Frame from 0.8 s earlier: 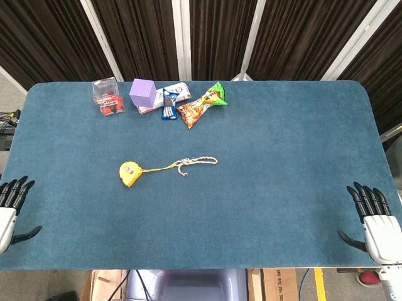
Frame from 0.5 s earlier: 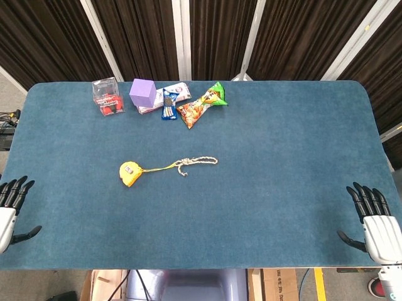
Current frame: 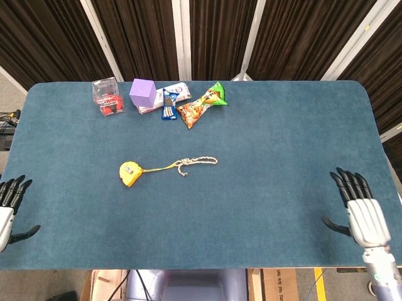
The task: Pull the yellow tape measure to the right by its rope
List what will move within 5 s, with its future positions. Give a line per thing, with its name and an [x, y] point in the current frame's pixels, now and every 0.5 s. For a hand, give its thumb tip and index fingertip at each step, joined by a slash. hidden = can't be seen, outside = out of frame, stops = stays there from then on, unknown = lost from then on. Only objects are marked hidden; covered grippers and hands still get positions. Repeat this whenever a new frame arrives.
right robot hand: [323, 218]/[330, 172] [270, 195]/[272, 164] [230, 176]/[228, 158] [217, 164]/[218, 155] [211, 164]/[212, 158] [208, 165]/[209, 159] [208, 165]/[209, 160] [208, 165]/[208, 160] [207, 165]/[208, 160] [207, 164]/[208, 160] [212, 161]/[213, 158]

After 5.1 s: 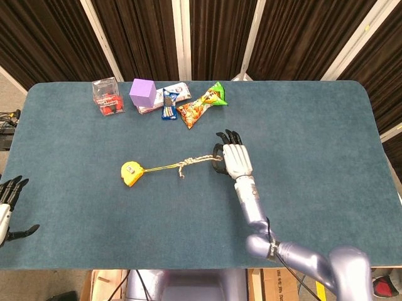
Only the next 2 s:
yellow tape measure: [132, 173] [156, 172] [195, 170] [255, 165] [297, 163]
knotted white rope: [198, 161] [221, 159] [260, 153] [321, 143] [363, 139]
right robot hand: [214, 161]/[214, 157] [237, 157]/[238, 153] [277, 151]/[279, 147] [339, 140]/[341, 136] [377, 137]/[380, 134]

